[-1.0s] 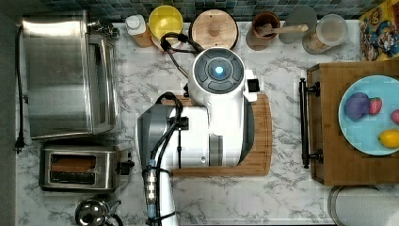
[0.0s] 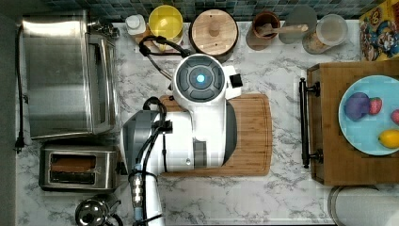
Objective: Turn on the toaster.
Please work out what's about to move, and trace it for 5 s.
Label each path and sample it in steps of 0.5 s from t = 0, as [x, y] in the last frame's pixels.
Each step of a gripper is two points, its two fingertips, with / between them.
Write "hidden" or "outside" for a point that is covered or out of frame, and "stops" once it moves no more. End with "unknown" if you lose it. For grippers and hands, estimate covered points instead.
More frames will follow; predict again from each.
gripper: [197, 101]/[191, 97] [172, 116]/[167, 114] [146, 136]/[140, 135] [136, 146]/[130, 145] [136, 164]/[131, 163] [127, 175]/[121, 175] [117, 183]/[112, 184] [121, 173]/[116, 174] [123, 169]/[117, 169] [125, 164]/[120, 164] [131, 168]/[126, 168]

